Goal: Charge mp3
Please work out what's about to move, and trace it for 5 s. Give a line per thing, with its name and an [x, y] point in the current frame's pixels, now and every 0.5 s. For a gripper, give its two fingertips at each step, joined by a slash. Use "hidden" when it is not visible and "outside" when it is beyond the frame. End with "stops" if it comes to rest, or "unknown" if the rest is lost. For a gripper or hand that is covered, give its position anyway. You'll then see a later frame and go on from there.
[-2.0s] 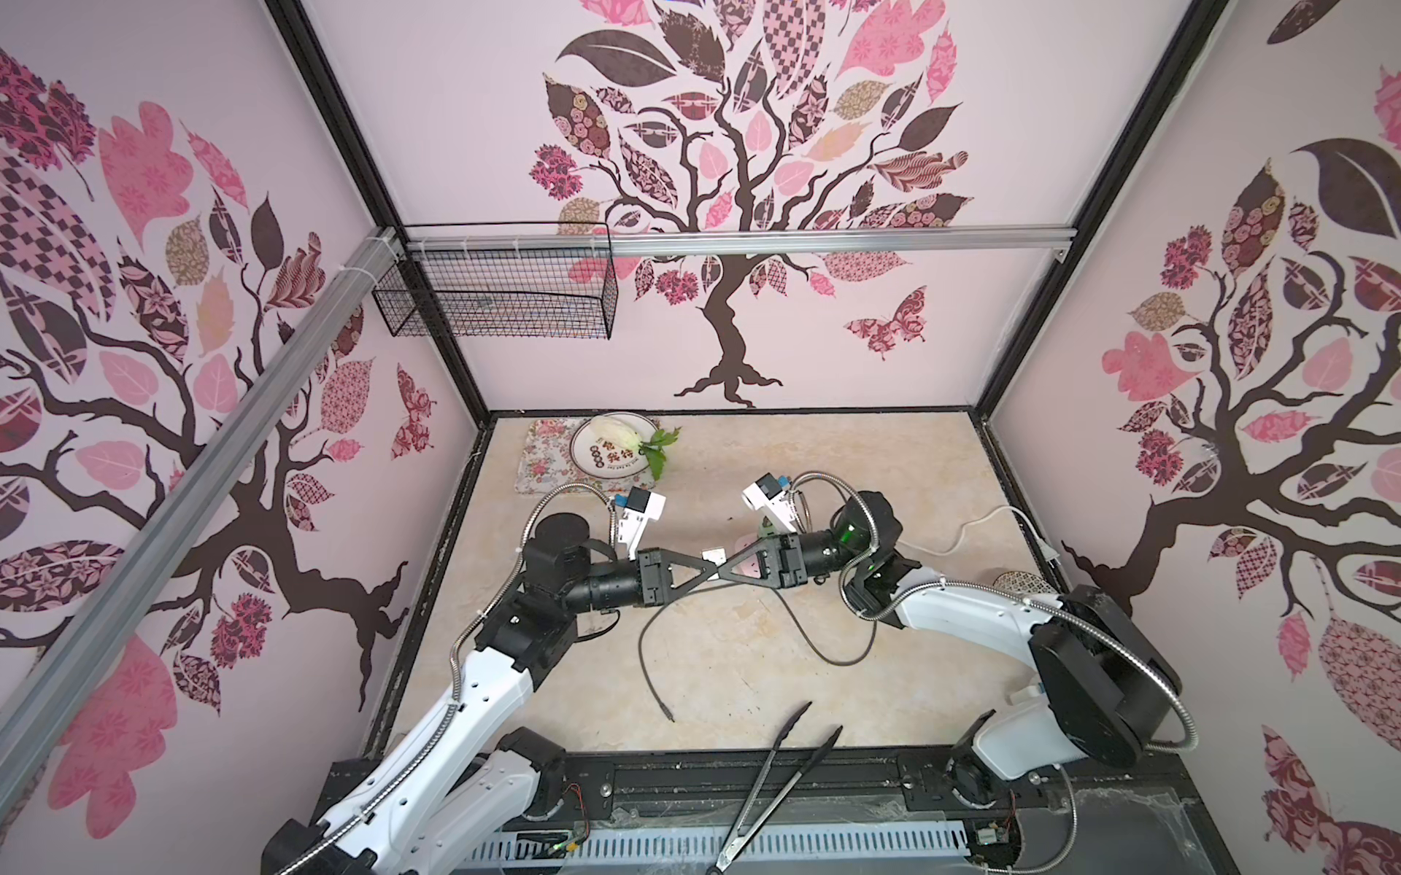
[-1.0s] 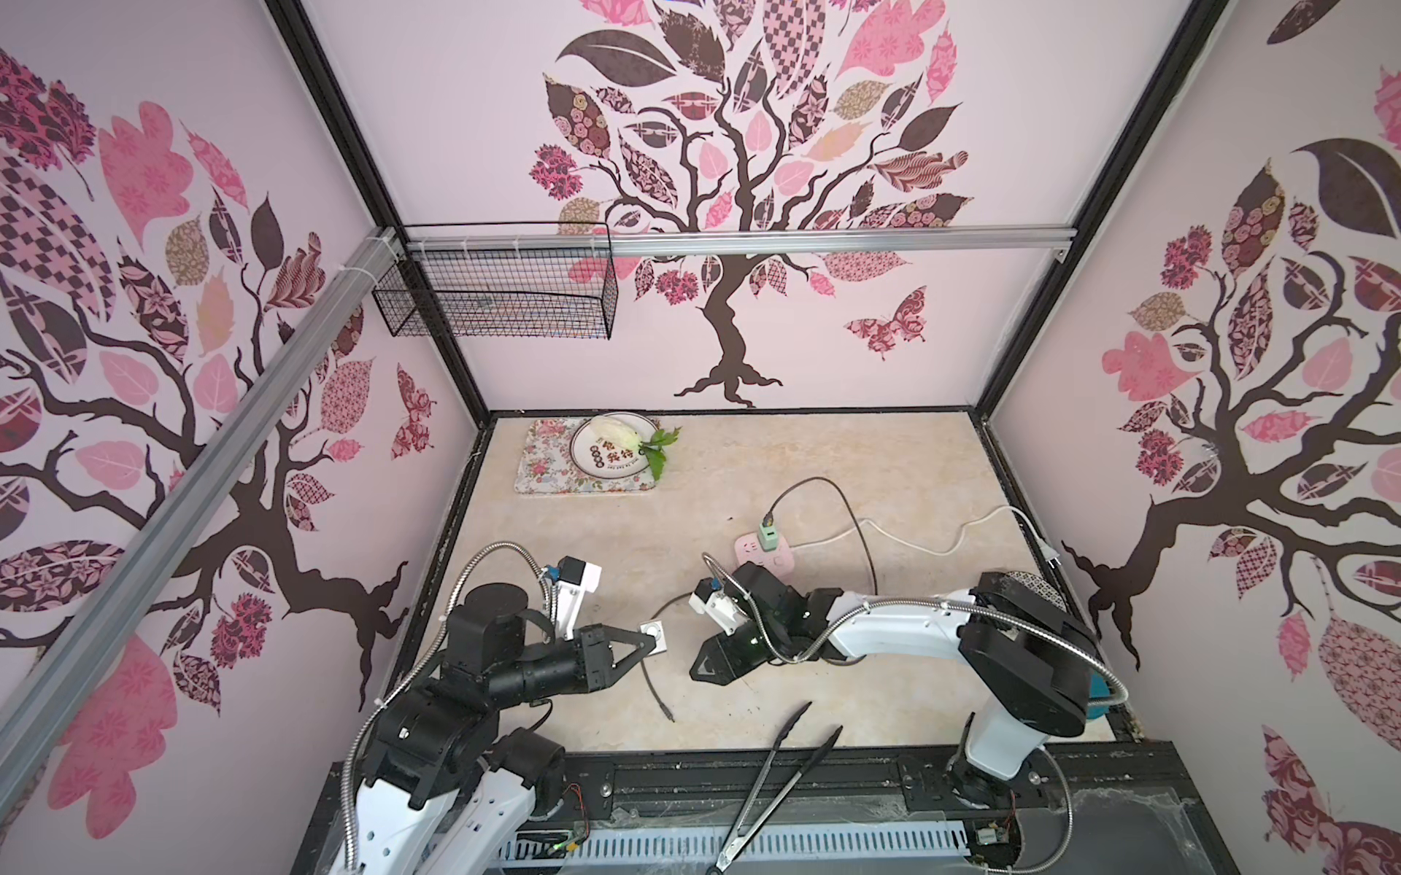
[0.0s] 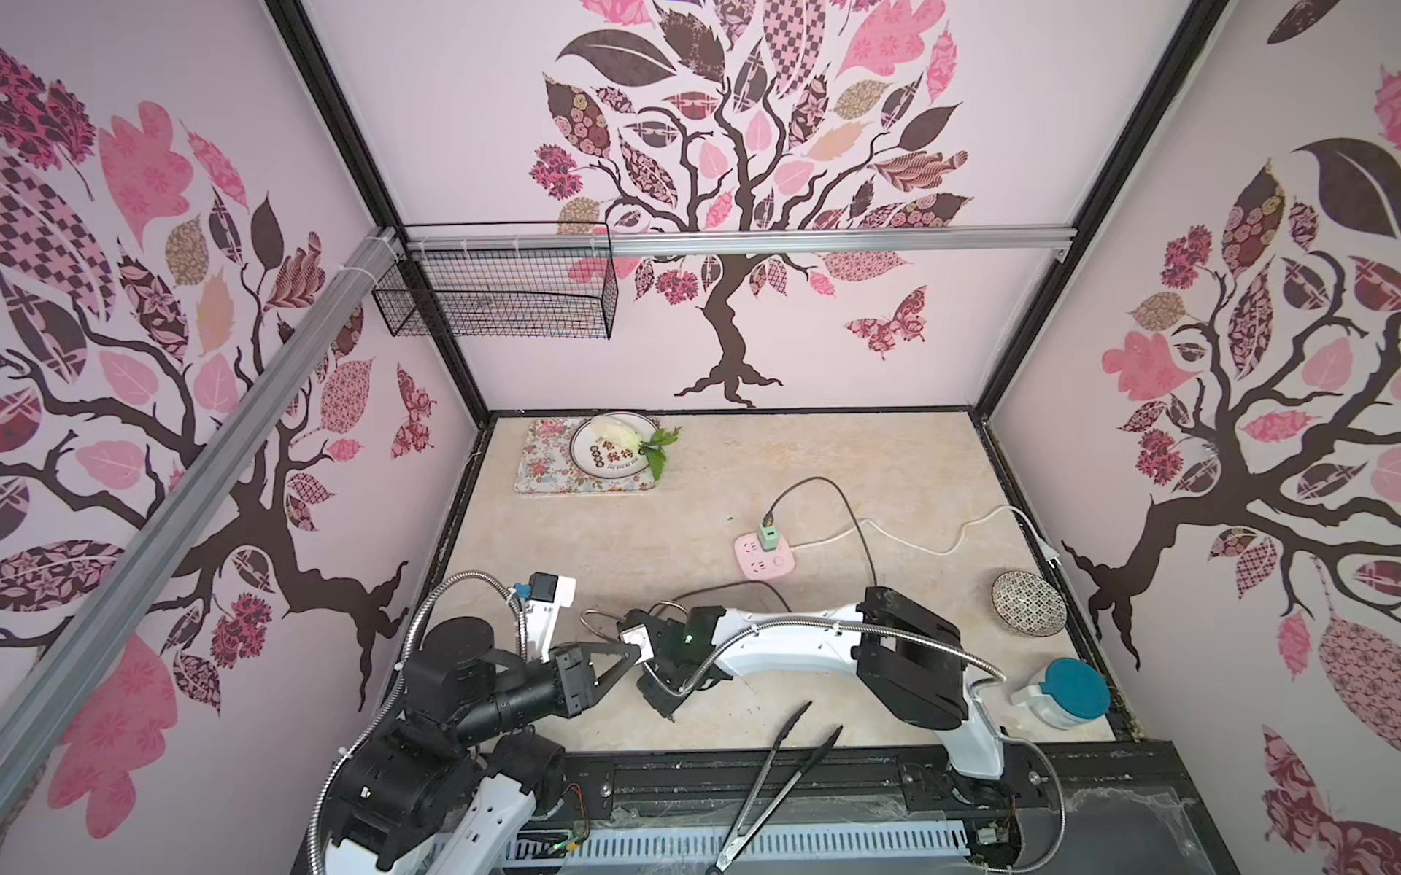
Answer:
silver mp3 player: [635, 643] [635, 643] [635, 643] [637, 642] [649, 634] [661, 626] [694, 587] [715, 549] [715, 528] [714, 507] [712, 505]
gray charging cable: [773, 586] [773, 586] [773, 586] [775, 585] [787, 580] [799, 575] [803, 565] [807, 556] [811, 549] stops
robot's left gripper: [637, 653]/[640, 652] [636, 651]/[639, 651] [636, 651]/[639, 651] [635, 654]/[638, 653] [635, 654]/[638, 654] [641, 648]/[644, 648] [702, 590]/[702, 590] [718, 556]/[717, 557] [717, 518]/[717, 519] stops
robot's right gripper: [657, 698]/[670, 684] [661, 702]/[675, 686] [666, 718]/[677, 704] [659, 721]/[670, 707] [667, 716]/[673, 708] [705, 663]/[708, 662] [770, 522]/[771, 524] [811, 483]/[810, 485] [765, 484]/[764, 486] [761, 483]/[760, 483] [750, 481]/[749, 481]

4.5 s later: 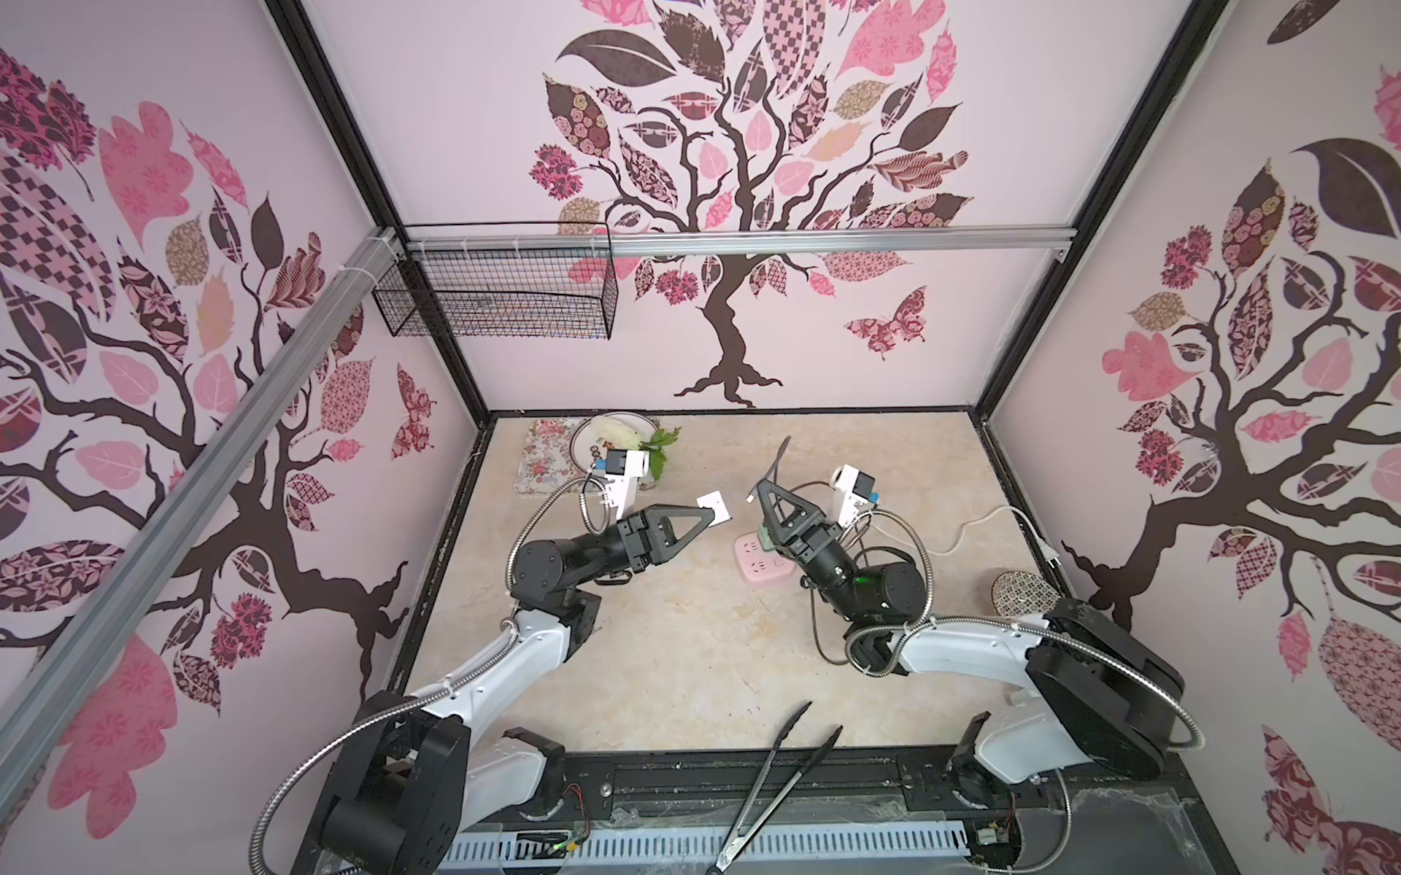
silver mp3 player: [714, 507] [712, 505] [710, 502] [708, 501] [707, 498] [708, 494] [708, 493] [710, 491] [708, 483] [700, 476] [692, 476]
robot's left gripper: [713, 513]/[712, 514] [713, 511]/[712, 512] [710, 508]/[709, 509] [708, 507]/[706, 507] [711, 505]/[710, 506] [710, 500]/[709, 501] [709, 497]/[708, 498] [712, 497]/[711, 498] [712, 491]/[711, 492] [704, 481]/[703, 482] [698, 481]/[697, 482]
robot's right gripper: [761, 483]/[760, 483] [750, 481]/[749, 481] [739, 488]/[738, 487] [742, 484]/[741, 483] [743, 475]/[742, 475] [739, 478]/[739, 477] [739, 479]/[739, 478] [740, 479]/[739, 478] [739, 472]/[738, 472] [732, 466]/[731, 465] [721, 463]/[720, 462]

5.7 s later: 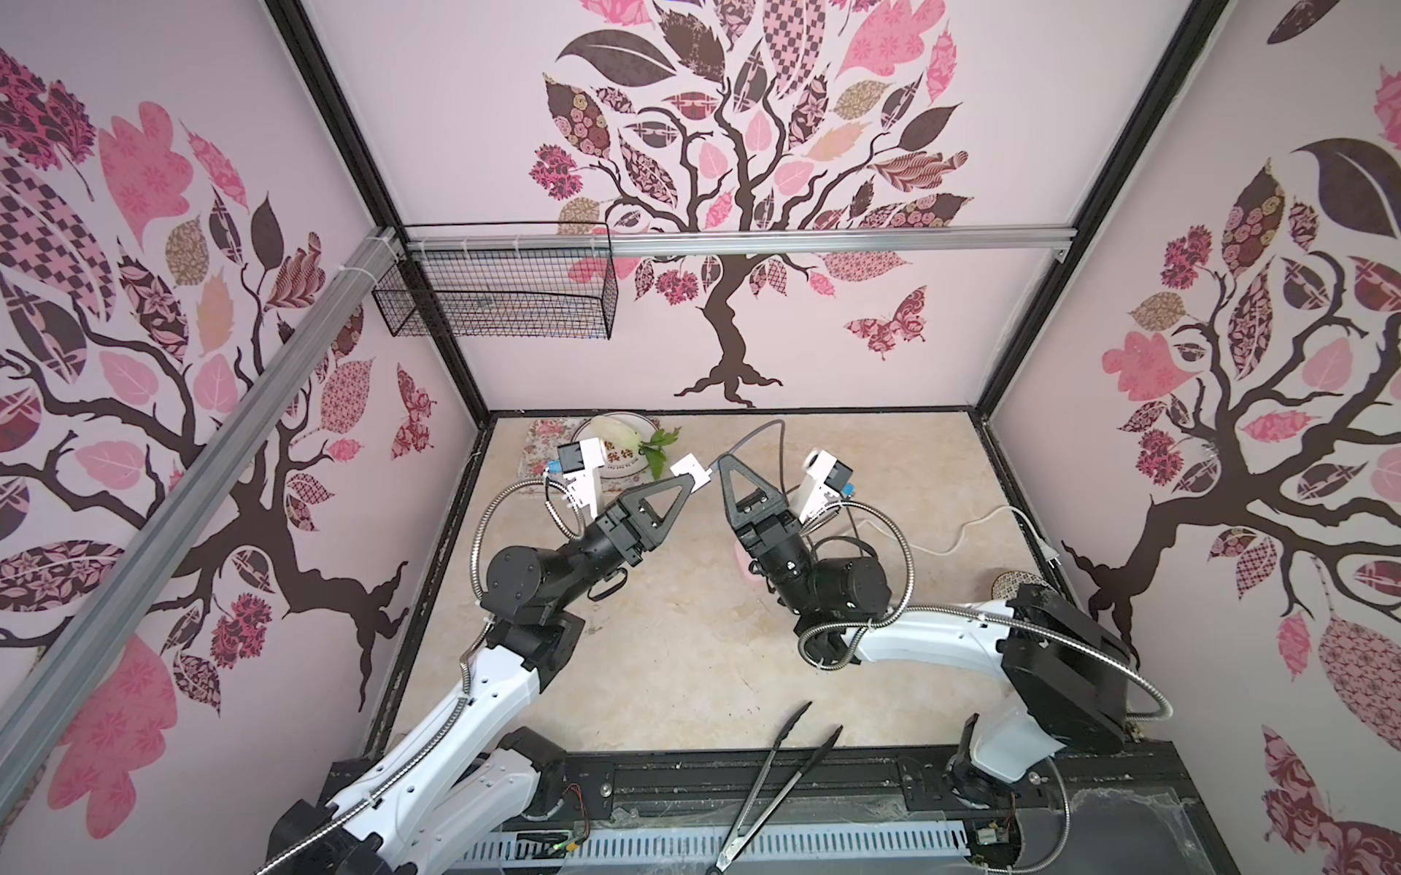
silver mp3 player: [690, 472] [692, 468] [699, 464] [706, 472] [714, 527] [698, 632] [696, 702] [693, 715] [688, 722] [675, 745] [664, 768]
gray charging cable: [801, 516] [803, 514] [806, 509] [805, 510] [788, 536] [788, 567] [777, 567] stops
robot's left gripper: [696, 480]/[696, 481] [697, 475]/[697, 476] [702, 471]/[703, 472] [716, 482]/[717, 483] [714, 533]/[715, 534] [697, 636]/[698, 637] [692, 709]/[695, 707] [689, 724]/[692, 723] [685, 727]/[688, 726] [670, 754]/[672, 753] [658, 777]/[661, 776]
robot's right gripper: [718, 463]/[717, 462] [719, 459]/[718, 458] [722, 457]/[722, 456] [726, 459]/[725, 458] [731, 524]/[730, 523] [741, 610]/[743, 610] [732, 617]/[734, 617] [706, 625]/[711, 628] [703, 612]/[716, 611] [675, 618]/[687, 610] [684, 630]/[695, 620]

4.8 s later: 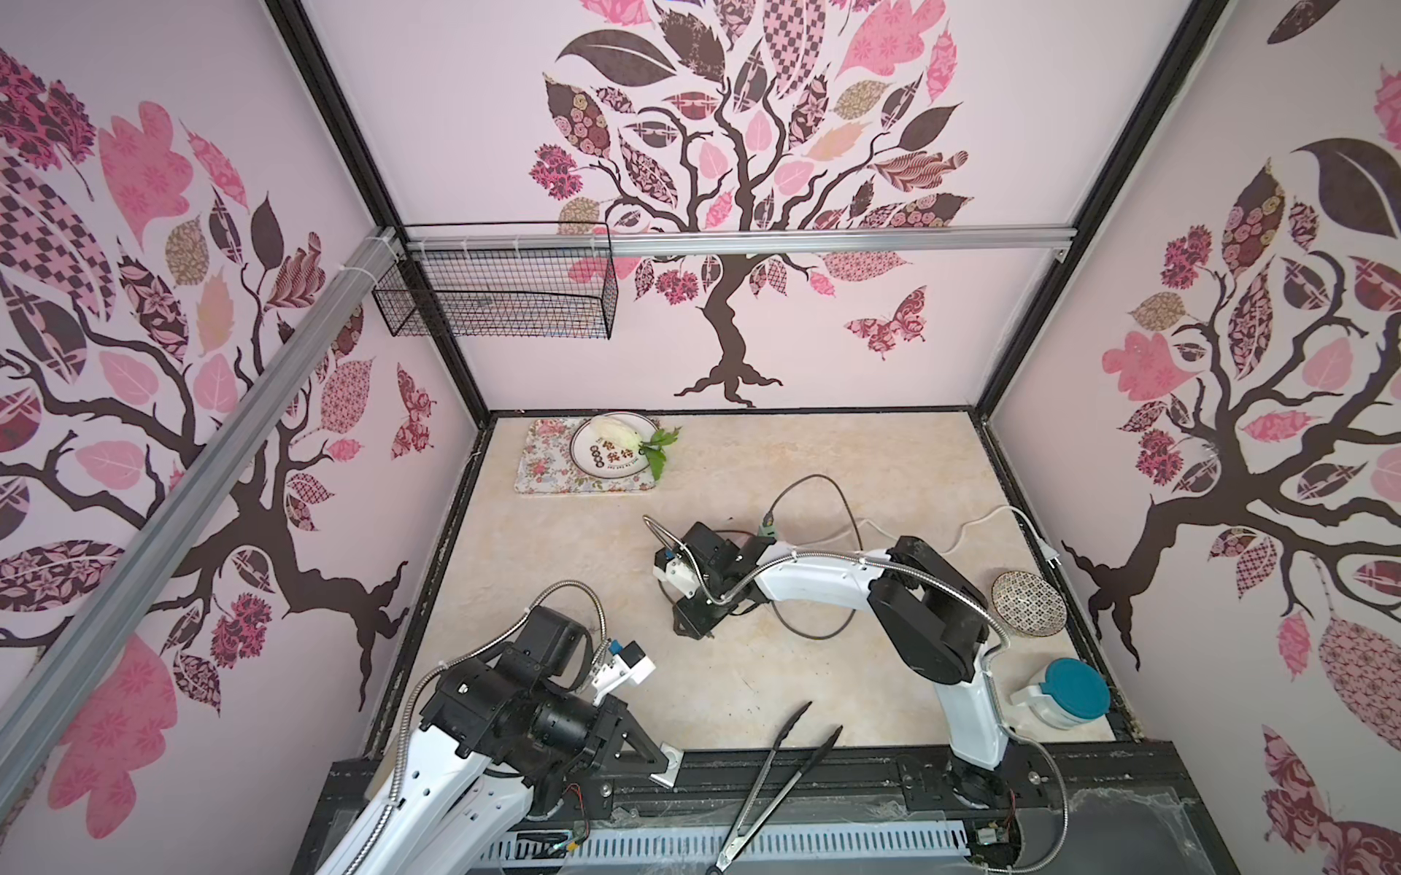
silver mp3 player: [665, 766] [661, 772] [659, 774] [659, 774] [658, 776] [656, 780] [655, 776] [661, 721] [671, 636] [702, 648] [729, 562]
gray charging cable: [768, 564] [768, 564] [769, 564] [771, 563] [771, 560] [771, 560] [772, 561] [787, 550] [811, 529] [817, 533] [827, 532]
robot's left gripper: [661, 771]/[663, 770] [656, 780]/[659, 779] [655, 782]/[657, 781] [654, 783]/[656, 782] [653, 783]/[656, 783] [651, 787]/[653, 787] [649, 786]/[652, 786] [654, 752]/[656, 752] [673, 643]/[673, 644] [704, 665]/[703, 665] [726, 555]/[726, 555]
robot's right gripper: [677, 630]/[689, 620] [693, 623]/[705, 612] [696, 604]/[710, 590] [711, 615]/[723, 600] [709, 622]/[719, 608] [717, 623]/[720, 616] [703, 625]/[706, 622] [738, 538]/[740, 539] [768, 524]/[768, 525] [767, 541]/[768, 540] [784, 537]/[785, 537]

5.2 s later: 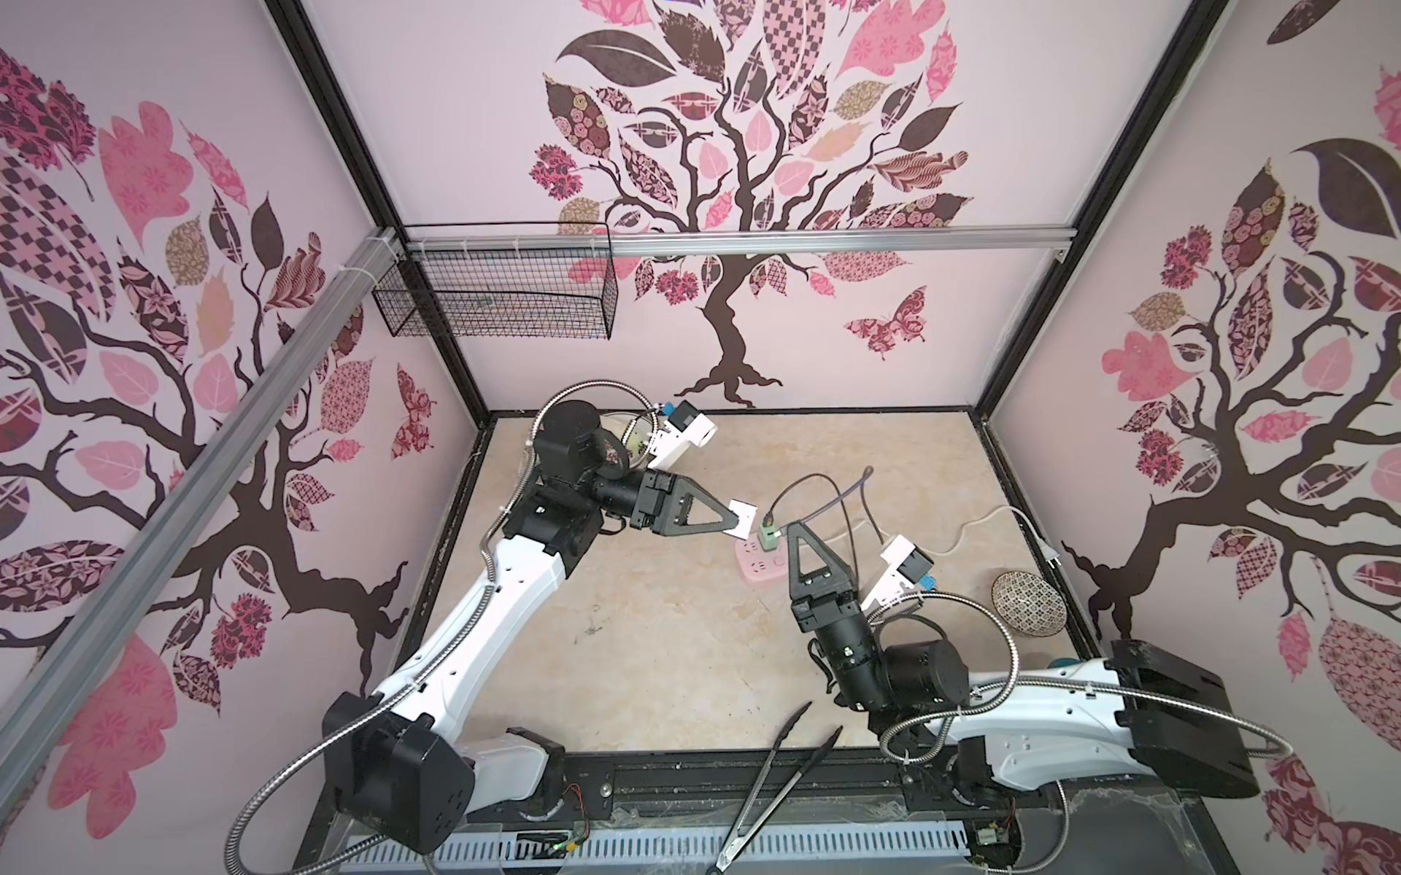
silver mp3 player: [740, 521] [757, 497] [767, 457] [772, 420] [766, 432] [762, 434] [759, 432] stops
gray charging cable: [834, 529] [849, 523] [850, 518] [865, 502] [856, 494] [852, 492] stops
robot's left gripper: [735, 523]/[734, 523] [753, 497]/[752, 497] [763, 463]/[762, 464] [767, 422]/[765, 423] [760, 442]/[758, 443] [760, 439]/[758, 439] stops
robot's right gripper: [793, 525]/[793, 524] [800, 502]/[801, 500] [796, 493]/[797, 491] [833, 446]/[834, 444] [822, 428]/[822, 426] [806, 433]/[806, 430] stops

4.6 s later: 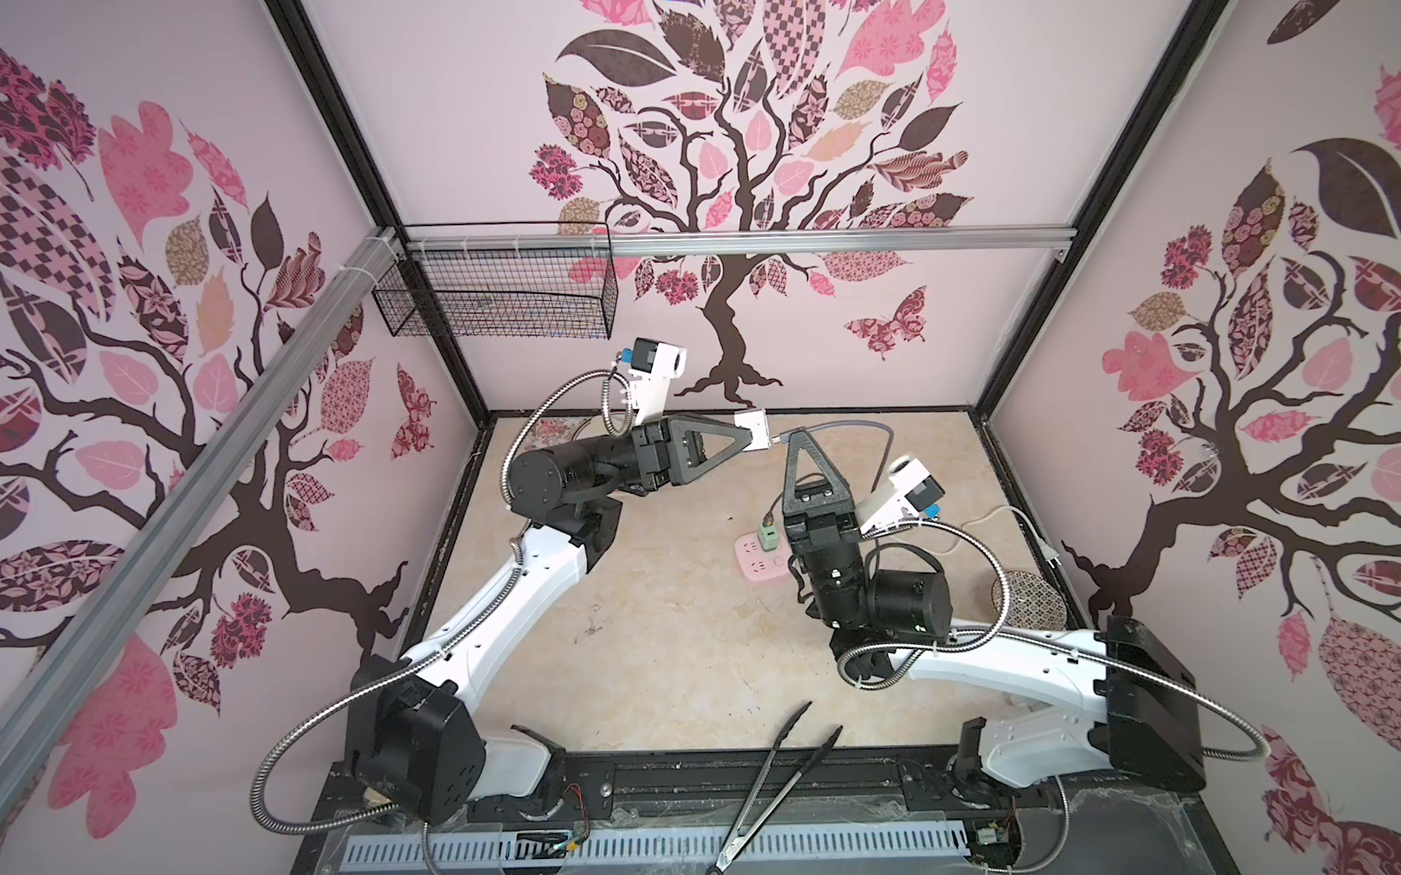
silver mp3 player: [751, 431] [751, 431] [751, 431] [753, 431] [753, 429] [755, 431] [760, 431] [755, 446] [714, 481] [688, 574] [692, 591]
gray charging cable: [845, 490] [843, 490] [841, 490] [840, 487] [839, 482] [841, 486] [843, 495] [839, 507] [816, 532] [812, 565] [814, 567]
robot's left gripper: [749, 435]/[747, 437] [749, 437]/[747, 439] [749, 437]/[747, 438] [752, 436]/[751, 437] [755, 438]/[755, 440] [758, 437]/[757, 439] [757, 431]/[756, 432] [755, 448]/[756, 449] [711, 486]/[713, 485] [687, 576]/[689, 575] [678, 588]/[698, 580]
robot's right gripper: [796, 434]/[796, 432] [790, 435]/[790, 434] [789, 436]/[789, 434] [791, 431]/[790, 430] [786, 428]/[785, 427] [783, 435]/[783, 434] [776, 436]/[777, 435] [715, 499]/[726, 485] [757, 540]/[779, 526] [819, 523]/[848, 531] [833, 524]/[871, 538]

